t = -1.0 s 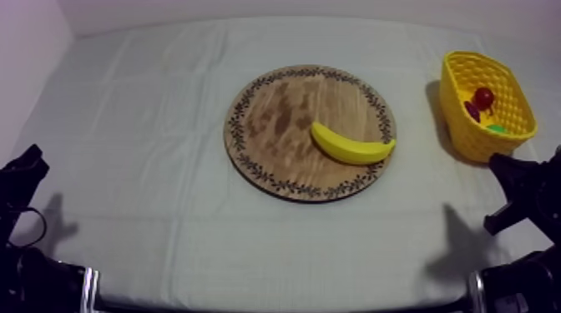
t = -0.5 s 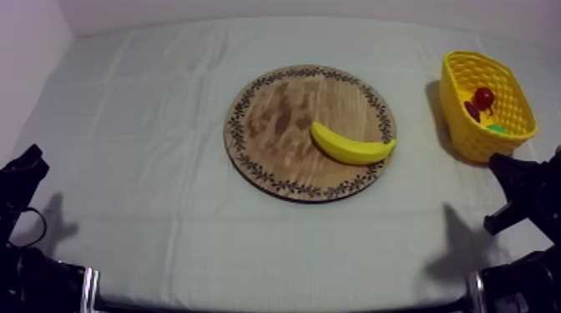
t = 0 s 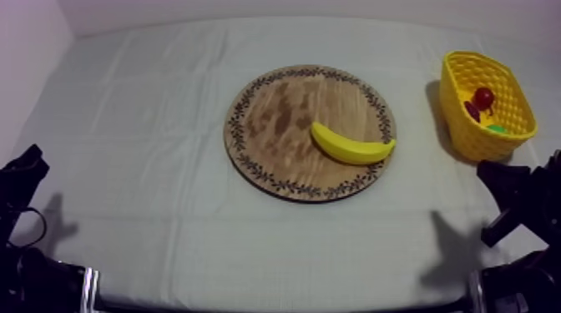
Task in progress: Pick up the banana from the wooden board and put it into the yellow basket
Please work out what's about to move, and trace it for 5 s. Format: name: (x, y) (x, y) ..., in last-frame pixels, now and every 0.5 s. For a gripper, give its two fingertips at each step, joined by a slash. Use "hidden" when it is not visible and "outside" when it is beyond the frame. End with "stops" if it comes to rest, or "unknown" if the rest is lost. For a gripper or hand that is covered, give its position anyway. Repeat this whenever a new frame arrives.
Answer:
robot's right gripper: (483, 164)/(484, 164) (490, 139)/(490, 138) (491, 59)/(491, 59) (443, 17)/(443, 17) outside (406, 27)/(414, 1) (394, 81)/(411, 20) (379, 152)/(390, 95) (351, 161)/(367, 113) (338, 171)/(356, 128) (342, 158)/(350, 139)

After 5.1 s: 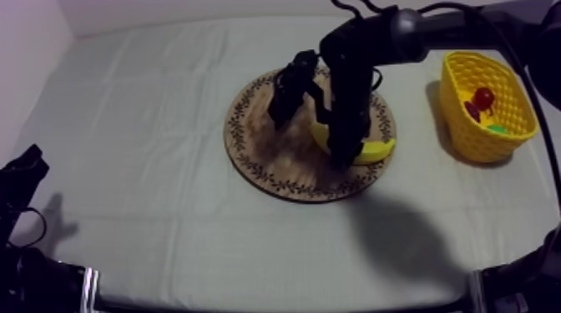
yellow banana: (352, 148) (360, 115) (387, 78) (425, 52) (486, 52) (516, 62) (494, 87) (486, 101) (481, 105) stops
robot's right gripper: (342, 158)/(350, 140) (348, 127)/(357, 109) (367, 72)/(378, 53) (408, 51)/(423, 36) (471, 49)/(487, 43) (499, 54)/(516, 51) (476, 78)/(492, 76) (463, 95)/(496, 91) (464, 88)/(504, 82) (488, 75)/(518, 70) (510, 91)/(516, 90)

